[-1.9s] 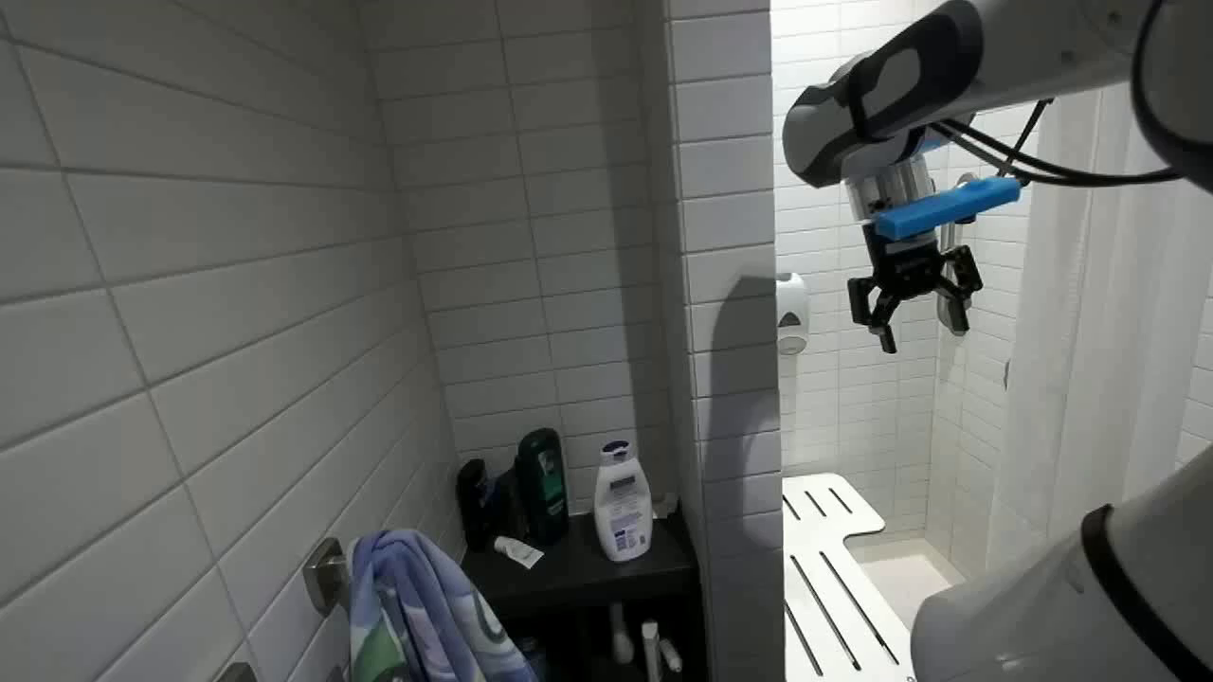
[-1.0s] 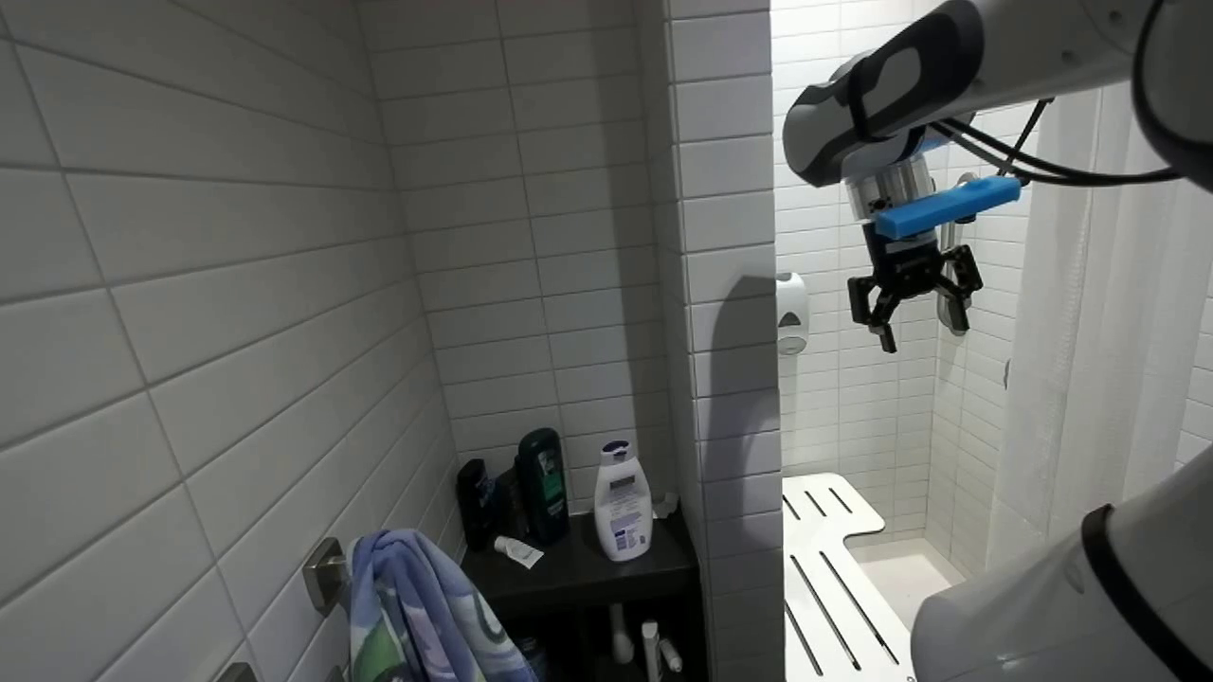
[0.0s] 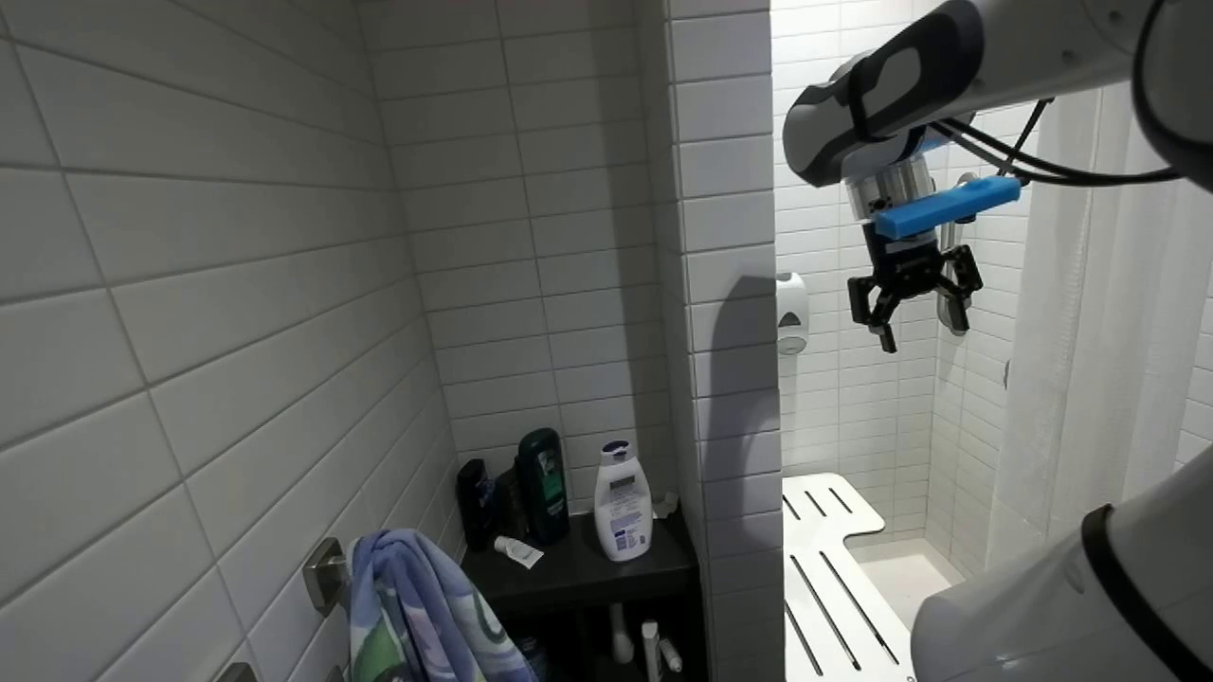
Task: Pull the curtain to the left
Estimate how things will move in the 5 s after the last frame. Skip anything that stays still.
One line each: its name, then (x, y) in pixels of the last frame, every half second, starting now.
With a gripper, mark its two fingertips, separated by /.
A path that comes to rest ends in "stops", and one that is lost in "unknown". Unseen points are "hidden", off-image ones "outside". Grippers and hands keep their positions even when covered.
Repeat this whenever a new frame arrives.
gripper: (959, 332)/(893, 352) (959, 333)/(894, 353) (968, 320)/(909, 347) (989, 286)/(938, 325) (1032, 225)/(997, 279) (1066, 178)/(1055, 239) (1074, 170)/(1072, 230) (1073, 170)/(1071, 230) (1071, 158)/(1078, 216) (1061, 152)/(1086, 203) (1083, 142)/(1125, 184)

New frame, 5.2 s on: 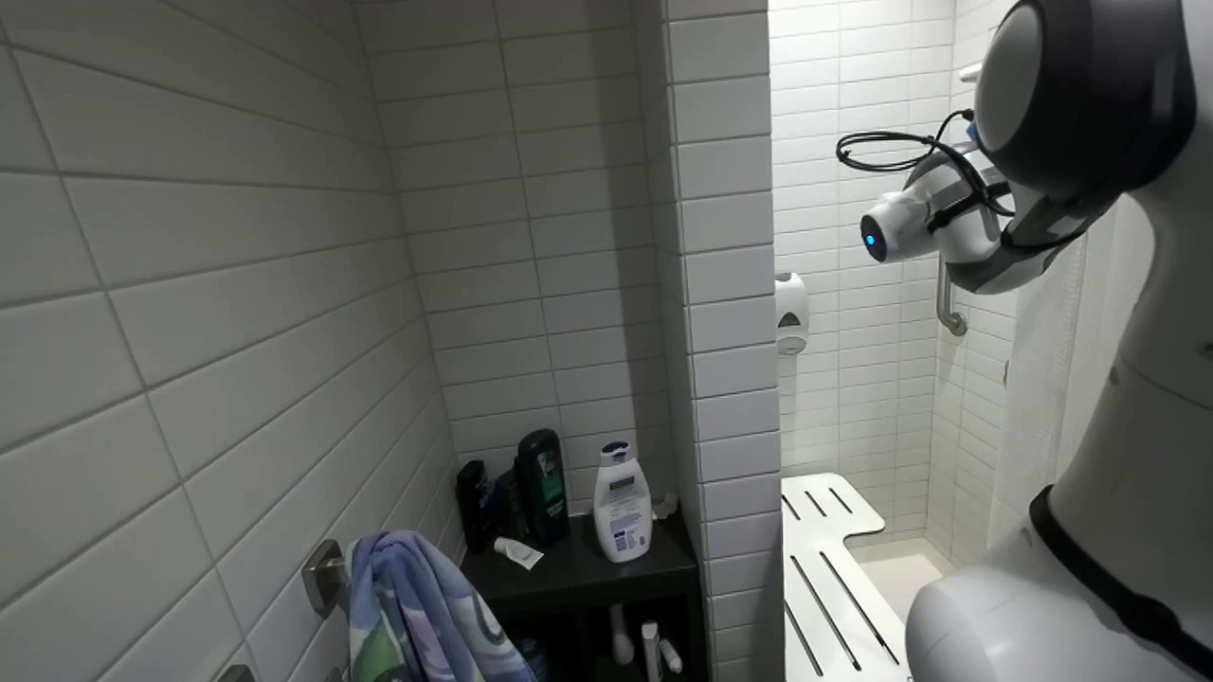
white shower curtain: (1105, 326) (1105, 326) (1105, 326) (1106, 326) (1105, 326) (1100, 326) (1095, 326) (1087, 326) (1077, 327) (1064, 329) (1050, 331)
gripper: (1071, 147)/(1121, 181) (1052, 161)/(1112, 183) (1066, 167)/(1111, 180) (1073, 180)/(1082, 182) (1056, 184)/(1057, 185) (1029, 186)/(1030, 187) (1010, 189)/(1011, 189) (991, 193)/(992, 194) (965, 198)/(966, 198) (939, 202)/(940, 202) (907, 207)/(908, 207)

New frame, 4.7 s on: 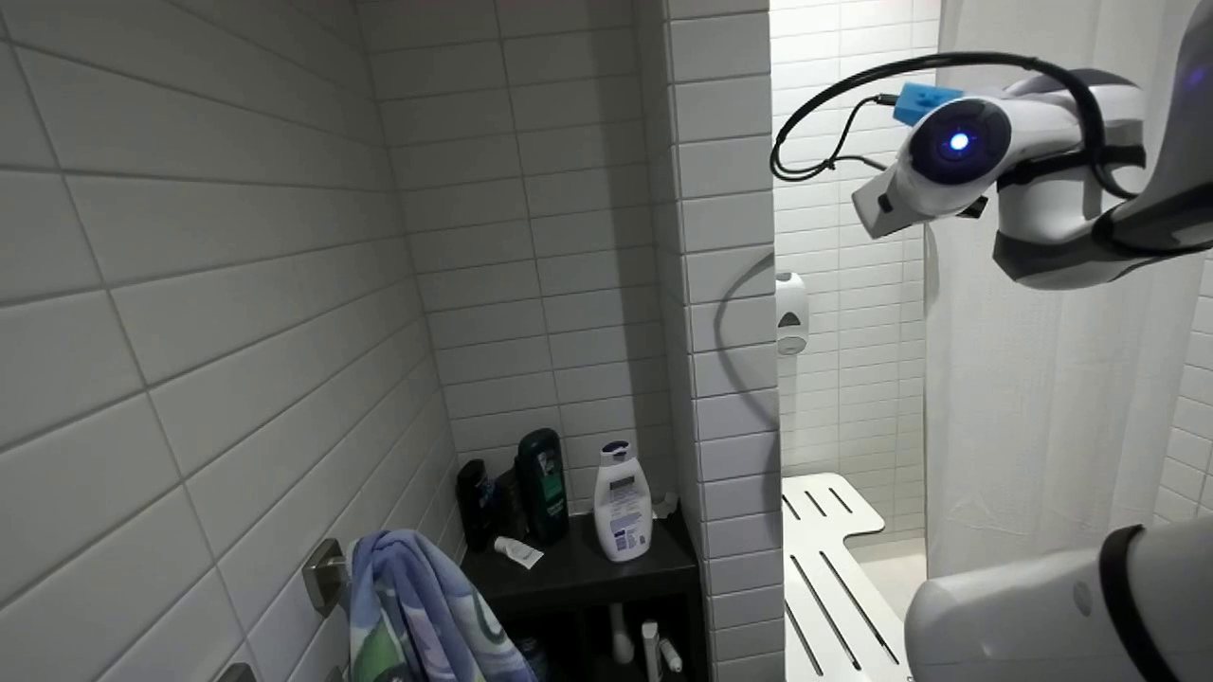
white shower curtain: (1058, 330) (1043, 331) (1031, 332) (1018, 333) (1007, 333) stops
gripper: (924, 204)/(925, 205) (891, 209)/(892, 209) (861, 213)/(862, 213) (831, 216)/(832, 216) (802, 220)/(803, 220) (786, 222)/(787, 222) (782, 257)/(803, 259) (838, 266)/(895, 278) (935, 248)/(1005, 267) (1014, 247)/(1075, 275) (1061, 252)/(1100, 288)

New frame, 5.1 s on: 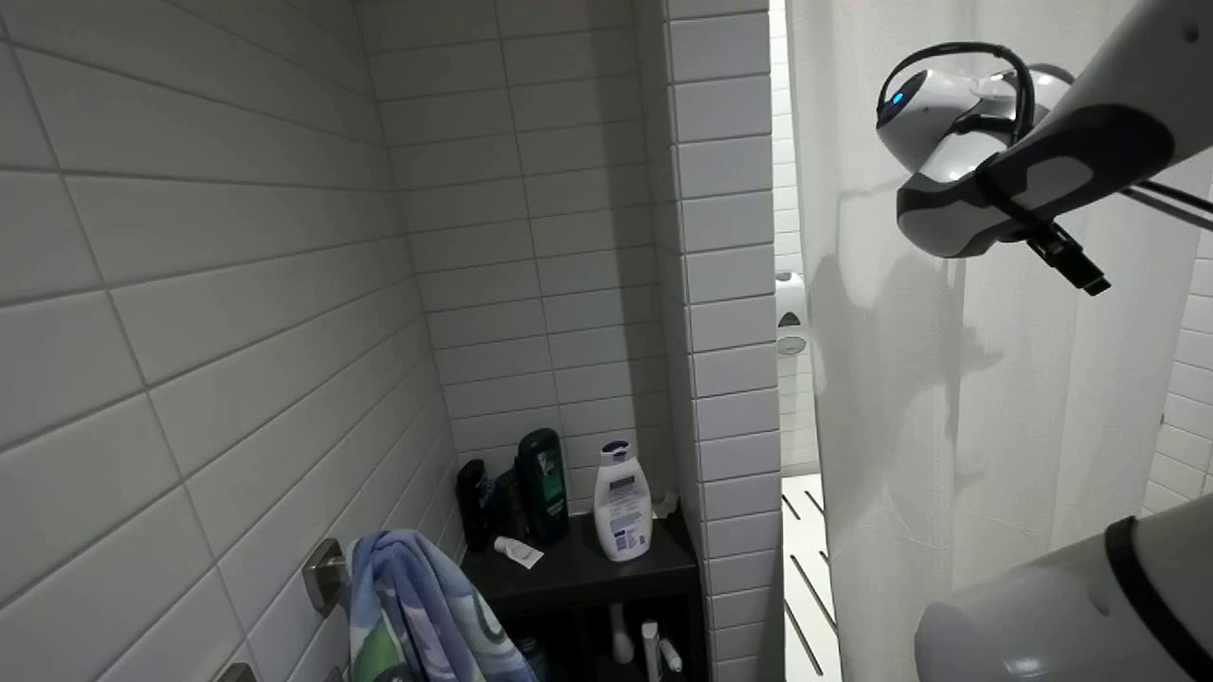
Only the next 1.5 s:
gripper: (1064, 253)/(1100, 288) (1056, 260)/(1061, 296) (990, 255)/(975, 292) (971, 252)/(943, 291)

